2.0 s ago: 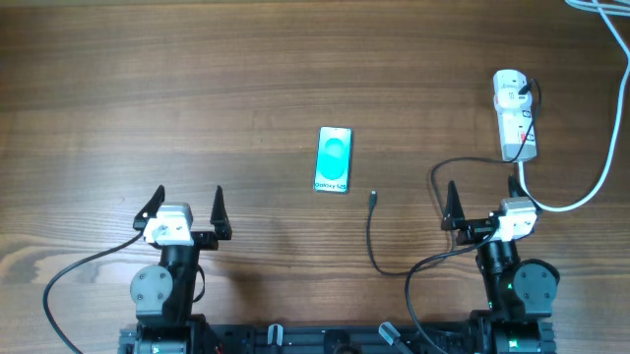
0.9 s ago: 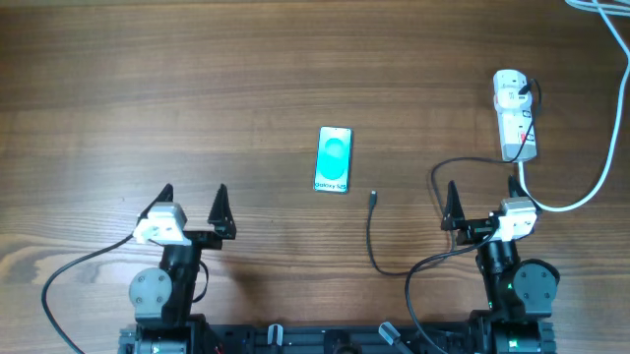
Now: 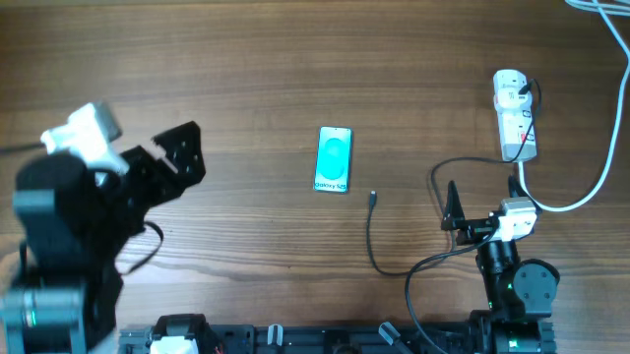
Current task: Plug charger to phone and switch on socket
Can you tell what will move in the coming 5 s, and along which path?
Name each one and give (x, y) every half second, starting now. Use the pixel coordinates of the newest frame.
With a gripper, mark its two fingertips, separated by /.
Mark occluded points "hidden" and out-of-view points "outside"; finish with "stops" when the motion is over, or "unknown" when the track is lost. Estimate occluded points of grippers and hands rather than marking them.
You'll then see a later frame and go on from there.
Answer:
phone with blue screen: (333, 159) (333, 159) (333, 159) (333, 159) (333, 159) (333, 159) (333, 159) (333, 159) (335, 157) (338, 144) (338, 97)
robot's left gripper: (145, 148)/(195, 126) (233, 151)/(286, 138) (298, 149)/(348, 148) (313, 142)/(359, 143) (313, 143)/(360, 143) (312, 154)/(356, 157) (312, 156)/(355, 160) (317, 157)/(353, 161) (320, 158)/(350, 161) (331, 147)/(361, 140) (334, 106)/(344, 73)

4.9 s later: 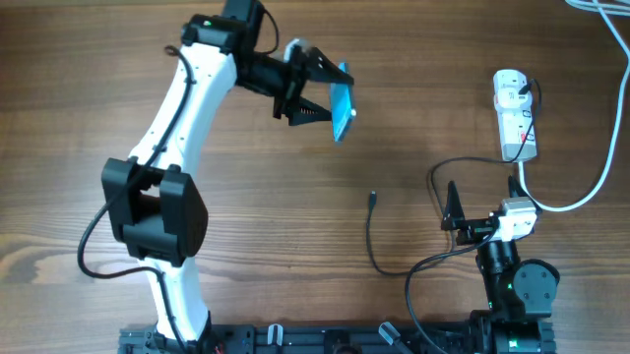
phone with blue screen: (342, 102) (323, 78) (324, 78) (319, 76) (319, 76) (319, 76) (319, 76) (319, 76) (319, 76) (319, 77) (318, 87)
robot's left gripper: (336, 114)/(350, 83) (322, 92)/(326, 54) (322, 92)/(325, 53) (318, 90)/(321, 51) (318, 90)/(321, 51) (318, 90)/(321, 51) (318, 90)/(321, 51) (318, 90)/(321, 51) (318, 90)/(321, 51) (318, 90)/(321, 51) (312, 101)/(322, 67)

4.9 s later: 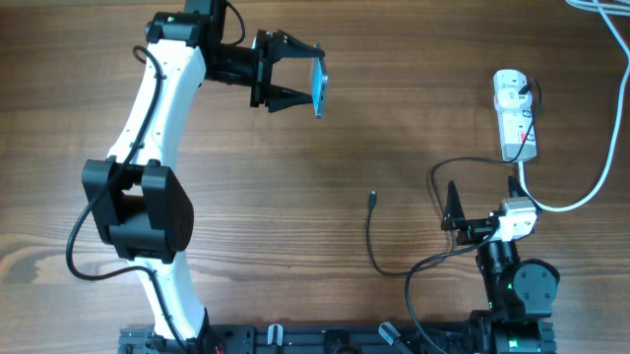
phone with blue screen: (319, 82) (316, 108) (312, 135) (318, 158) (337, 149) (350, 130) (355, 122) (355, 121) (356, 121) hidden hidden
robot's left gripper: (315, 95)/(321, 59) (300, 125)/(327, 108) (295, 134)/(326, 126) (303, 157)/(332, 155) (322, 157)/(351, 152) (347, 134)/(360, 105) stops
robot's right gripper: (452, 183)/(507, 178) (452, 183)/(507, 178) (452, 183)/(507, 178) (452, 183)/(507, 178) (452, 183)/(507, 178) (452, 182)/(508, 177) (450, 184)/(458, 180) (435, 138)/(446, 142) (378, 141)/(420, 150) (334, 140)/(384, 147) (352, 129)/(374, 134)

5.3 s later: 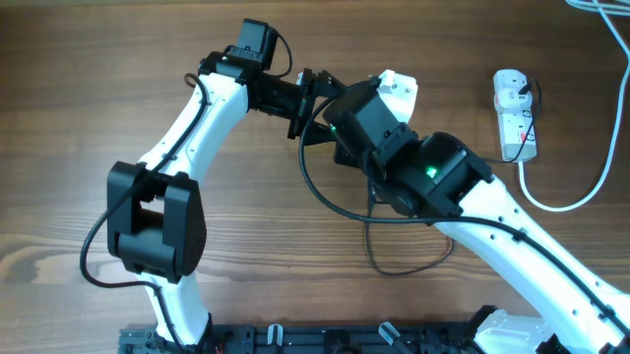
phone with blue screen: hidden hidden hidden hidden (364, 122) (364, 119) (366, 115) (364, 113) (361, 112) (355, 111) (334, 108)
robot's left gripper: (350, 134)/(361, 101) (350, 134)/(361, 101) (350, 134)/(361, 101) (348, 141)/(364, 90) (353, 131)/(361, 96) (356, 125)/(361, 103) (357, 119)/(360, 109) (358, 115)/(359, 114) (353, 112)/(353, 111) (351, 113)/(351, 112) (325, 105)/(326, 104)
robot's right gripper: (352, 127)/(373, 132) (354, 128)/(364, 130) (358, 129)/(359, 129) (369, 120)/(370, 120) (374, 131)/(375, 132) (366, 125)/(366, 127) (367, 121)/(367, 122) (363, 100)/(368, 144) (416, 112)/(448, 162) (396, 138)/(450, 163) (401, 152)/(454, 170)

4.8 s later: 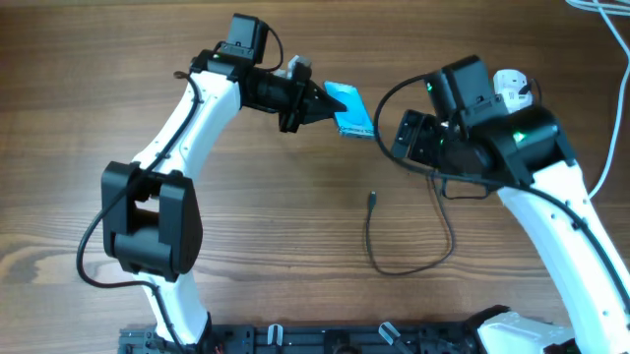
phone with blue screen: (348, 109) (312, 105) (287, 111) (273, 116) (270, 117) (269, 118) (269, 118) (269, 118) (269, 118) (269, 118) (273, 114)
robot's left gripper: (343, 111)/(343, 110) (308, 107)/(308, 107) (292, 114)/(292, 114) (267, 119)/(267, 119) stops
robot's right gripper: (403, 140)/(457, 159) (387, 173)/(438, 187) (366, 183)/(410, 192) (367, 187)/(396, 193) (364, 198)/(384, 202) (363, 207)/(383, 210) (365, 212)/(381, 215) (364, 212)/(377, 215) (367, 212)/(373, 213) stops

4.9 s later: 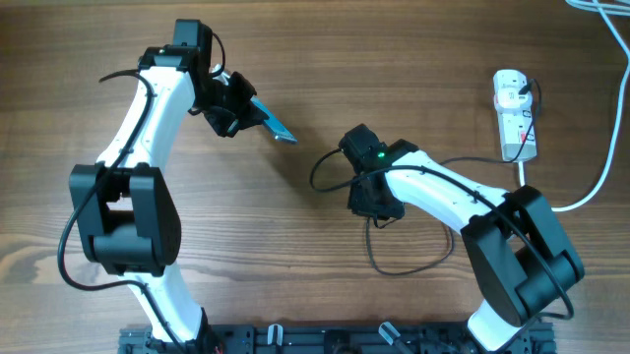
phone with blue screen: (269, 118) (288, 98) (308, 89) (326, 97) (334, 104) (334, 104) (334, 105) (333, 102) (332, 98) (331, 103) (330, 106)
black charger cable: (438, 197) (430, 189) (422, 183) (418, 178) stops
robot's left gripper: (266, 120)/(266, 120) (286, 102)/(286, 102) (302, 82)/(302, 81) (325, 107)/(326, 107) (328, 109)/(328, 109) (327, 111)/(327, 111) (327, 111)/(327, 111) (326, 109)/(326, 109) (326, 106)/(326, 106) (326, 106)/(326, 106) (323, 112)/(324, 112)
robot's right gripper: (367, 211)/(372, 213) (361, 214)/(362, 214) (330, 210)/(330, 210) (331, 193)/(332, 192) (336, 187)/(336, 187) (332, 184)/(333, 184) (333, 182)/(334, 182) (331, 178)/(331, 178) (332, 173)/(332, 173) (332, 172)/(333, 172) (328, 156)/(345, 152)

